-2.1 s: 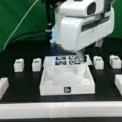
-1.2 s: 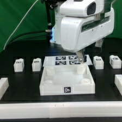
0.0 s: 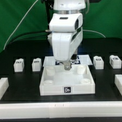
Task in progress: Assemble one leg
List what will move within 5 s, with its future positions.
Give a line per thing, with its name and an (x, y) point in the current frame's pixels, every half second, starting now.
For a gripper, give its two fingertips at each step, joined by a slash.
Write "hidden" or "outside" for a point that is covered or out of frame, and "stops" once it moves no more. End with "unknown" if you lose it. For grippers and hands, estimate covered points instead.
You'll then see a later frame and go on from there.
white square tabletop: (67, 80) (67, 80) (67, 80) (67, 80) (67, 80) (67, 80) (66, 80) (76, 83) (90, 86) (93, 88) (93, 88)
gripper: (68, 68)/(73, 60) (69, 66)/(69, 58) (70, 67)/(69, 59) (70, 73)/(70, 64) (70, 72)/(70, 66) (70, 69)/(70, 69) (70, 69)/(70, 69) (81, 73)/(80, 72) (92, 75)/(92, 74) (94, 77)/(93, 76) (95, 79)/(94, 72)

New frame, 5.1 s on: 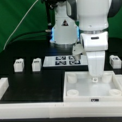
gripper: (95, 79)/(93, 71) (91, 70)/(91, 62) (88, 65)/(91, 58) (84, 64)/(96, 58) (99, 60)/(115, 57) (110, 59)/outside (107, 58)/outside (109, 59)/outside (110, 62)/outside (109, 64)/outside (108, 64)/outside

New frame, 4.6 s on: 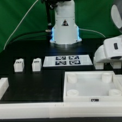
white table leg with tags: (115, 62) (115, 62) (114, 62) (113, 61) (111, 57) (109, 52) (107, 50) (105, 49) (103, 49) (103, 53) (103, 57)
gripper: (109, 64)/outside (107, 64)/outside (112, 64)/(119, 63) (110, 61)/(118, 61) (103, 48)/(111, 47) (105, 52)/(113, 51) (102, 47)/(110, 46) (100, 46)/(109, 44) (97, 48)/(106, 47) (100, 50)/(110, 48) (99, 52)/(109, 51)

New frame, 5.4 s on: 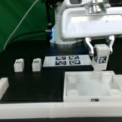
white table leg with tags: (101, 59) (103, 63) (104, 65) (113, 70) (119, 72) (120, 74) (118, 75) (117, 76) (117, 78) stops
gripper: (95, 55)/(106, 54) (99, 58)/(109, 57) (96, 61)/(107, 60) (109, 66)/(119, 64) (116, 69)/outside (115, 69)/outside (113, 71)/outside (113, 71)/outside (113, 75)/outside (113, 75)/outside (106, 77)/outside

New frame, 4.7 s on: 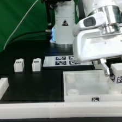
white table leg with tags: (117, 78) (117, 78) (117, 78) (117, 78) (117, 78) (117, 78) (117, 78) (116, 79) (115, 79) stops
gripper: (112, 75)/outside (104, 77)/outside (102, 74)/outside (106, 75)/outside (106, 76)/outside (106, 76)/outside (104, 74)/outside (110, 73)/(120, 70) (110, 73)/(121, 70) (107, 72)/(119, 73) (109, 71)/(118, 74)

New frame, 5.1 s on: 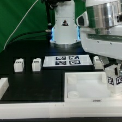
gripper: (110, 71)/(118, 74) (105, 71)/outside (101, 75)/outside (102, 77)/outside (106, 76)/(121, 71) (109, 75)/(119, 72) (109, 74)/(121, 73) (111, 73)/(121, 75) (112, 73)/(119, 76) (107, 72)/outside (104, 74)/outside

